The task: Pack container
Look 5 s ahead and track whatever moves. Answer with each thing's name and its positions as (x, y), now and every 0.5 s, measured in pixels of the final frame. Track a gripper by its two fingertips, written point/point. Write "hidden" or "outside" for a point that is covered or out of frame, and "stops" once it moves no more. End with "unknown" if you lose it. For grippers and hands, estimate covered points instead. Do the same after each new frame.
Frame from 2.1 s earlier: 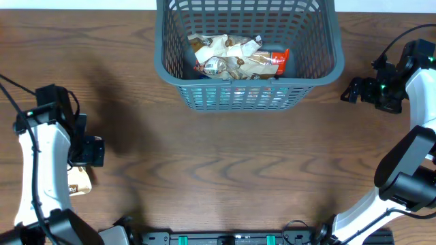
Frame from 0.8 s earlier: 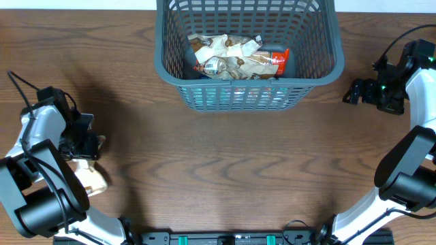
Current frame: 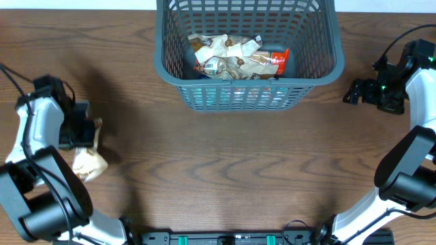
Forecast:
beige and brown snack pouch: (89, 152) (102, 63) (183, 16) (221, 40) (210, 62) (205, 62) stops
robot's left gripper: (84, 142)/(86, 142) (93, 31)/(95, 31) outside (241, 20)/(242, 22) (215, 51)/(215, 53) (208, 19)/(216, 54) outside (43, 25)/(94, 31) (80, 105)/(124, 108) (85, 128)/(128, 130) (85, 128)/(128, 130)
robot's right gripper: (347, 100)/(377, 108) (346, 101)/(377, 109) (346, 102)/(376, 110) (346, 103)/(376, 111) (346, 103)/(376, 111) (349, 96)/(379, 103) (397, 29)/outside (387, 51)/outside (331, 134)/(372, 137) (326, 149)/(366, 151) (325, 149)/(366, 151)

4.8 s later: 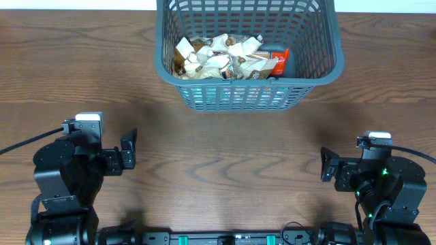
robot's left gripper: (85, 128)/(128, 130) (85, 128)/(128, 130) (86, 128)/(128, 130) (86, 128)/(128, 130) (86, 128)/(128, 130) (86, 128)/(128, 130) (86, 128)/(128, 130) (86, 138)/(131, 142) (98, 128)/(140, 132) (100, 137)/(138, 137) (96, 139)/(135, 137)
robot's right gripper: (325, 149)/(366, 151) (326, 149)/(366, 151) (329, 149)/(374, 148) (311, 133)/(350, 130) (307, 137)/(344, 135) stops

